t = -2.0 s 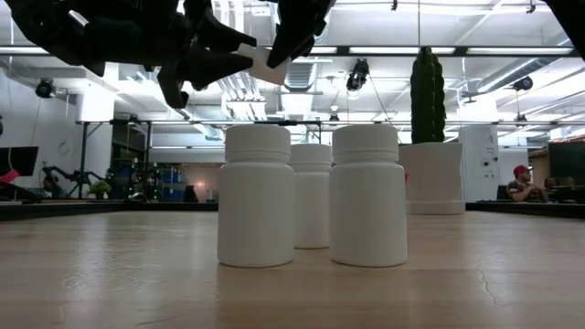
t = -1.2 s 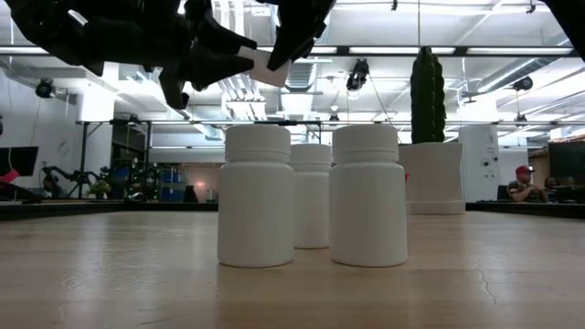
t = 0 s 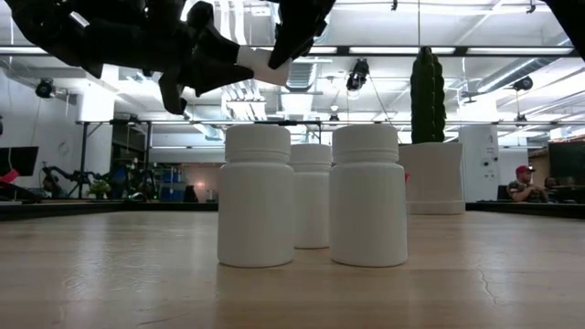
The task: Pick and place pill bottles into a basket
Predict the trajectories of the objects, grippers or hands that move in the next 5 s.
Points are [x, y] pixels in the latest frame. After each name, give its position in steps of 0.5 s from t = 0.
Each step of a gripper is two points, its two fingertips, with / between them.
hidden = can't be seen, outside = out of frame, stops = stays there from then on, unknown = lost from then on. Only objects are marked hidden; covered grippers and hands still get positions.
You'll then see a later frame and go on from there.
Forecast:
white pill bottle: [263, 65] [263, 65] [262, 69] [263, 76] [274, 59] [307, 59] [315, 63] [314, 66] [311, 73] [310, 82] [311, 87]
robot's left gripper: [257, 58]/[255, 71] [256, 53]/[254, 65] [255, 61]/[253, 73] [255, 69]/[252, 81] [267, 50]/[263, 58] [302, 55]/[296, 58] [311, 55]/[306, 57] [306, 61]/[300, 63] [305, 64]/[300, 65] [305, 83]/[298, 84] [306, 83]/[299, 83]
robot's right gripper: [271, 65]/[270, 69] [267, 59]/[267, 68] [269, 60]/[268, 71] [286, 55]/[286, 61] [318, 3]/[325, 5] [343, 3]/[351, 3] [342, 1]/[344, 4] outside outside outside outside

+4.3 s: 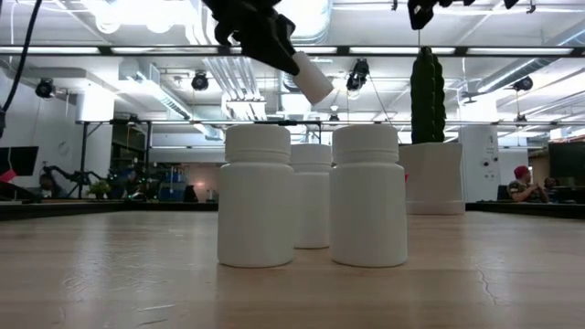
white pill bottle: [310, 79] [311, 86] [311, 88] [306, 101] [315, 112] [310, 146] [310, 155] hidden hidden hidden hidden
robot's left gripper: [305, 75]/[300, 76] [306, 80]/[299, 81] [306, 82]/[299, 81] [303, 95]/[295, 93] [315, 107]/[306, 104] [310, 142]/[301, 139] [314, 153]/[305, 151] [321, 169]/[312, 167] [326, 176]/[316, 175] stops

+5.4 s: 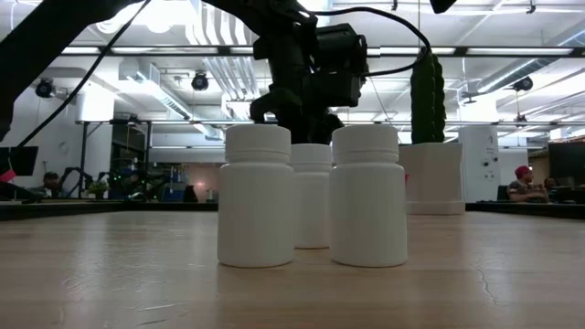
robot's left gripper: [324, 182]/[314, 182] [328, 181]/[316, 180] [323, 166]/[312, 164] [325, 69]/[316, 63] [311, 37]/[303, 30] [300, 83]/[292, 79] [299, 96]/[290, 92] [299, 117]/[290, 114] [272, 103]/[262, 99] [251, 82]/[242, 79] [254, 74]/[246, 71]
robot's right gripper: outside outside outside outside outside [415, 2]/[415, 2] [410, 13]/[410, 13] [406, 22]/[406, 22] [397, 35]/[397, 35] [381, 29]/[381, 29] [352, 41]/[352, 41]

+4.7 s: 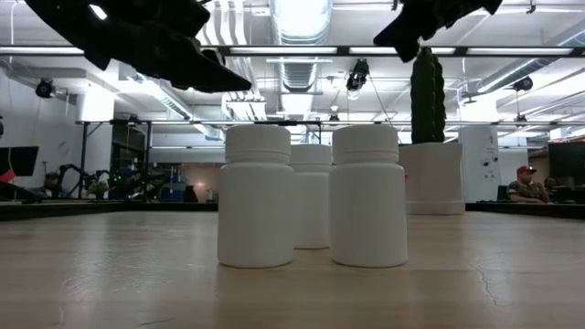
robot's left gripper: [251, 85]/[243, 82] [242, 66]/[235, 62] [211, 60]/[204, 55] [213, 69]/[207, 64] [215, 73]/[208, 69] [215, 73]/[208, 69] [215, 74]/[208, 70] [214, 76]/[207, 72] [214, 79]/[207, 75] stops
robot's right gripper: [373, 42]/[373, 42] [349, 41]/[349, 41] [367, 47]/[367, 47] [365, 41]/[365, 41] [364, 19]/[357, 30] [365, 14]/[352, 42] [365, 5]/[351, 35] [363, 24]/[352, 47] [339, 42]/[329, 65] [329, 59]/[319, 82] [342, 65]/[330, 88]

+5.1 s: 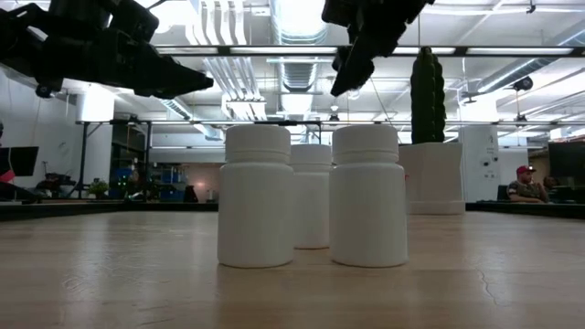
robot's right gripper: [346, 71]/[333, 93] [353, 97]/[340, 110] [348, 116]/[335, 126] [346, 137]/[333, 145] [337, 150]/[323, 156] [332, 160]/[318, 164] [334, 188]/[319, 188] [329, 197]/[314, 196] [332, 213]/[317, 211] [333, 212]/[320, 212] [334, 213]/[323, 213]

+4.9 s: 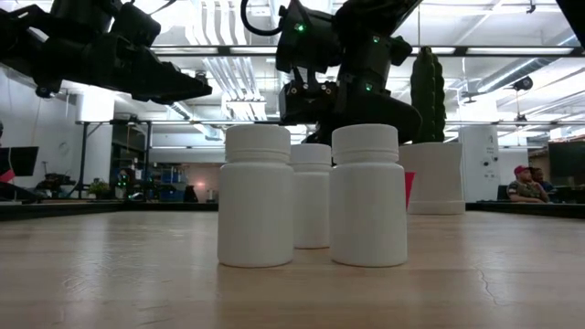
robot's right gripper: [334, 213]/[322, 213] [331, 214]/[320, 212] [326, 214]/[316, 211] [329, 214]/[313, 212] [322, 203]/[309, 202] [328, 182]/[316, 185] [324, 162]/[313, 168] [328, 169]/[319, 170] [330, 171]/[320, 172] [341, 186]/[330, 188] [339, 184]/[328, 188]

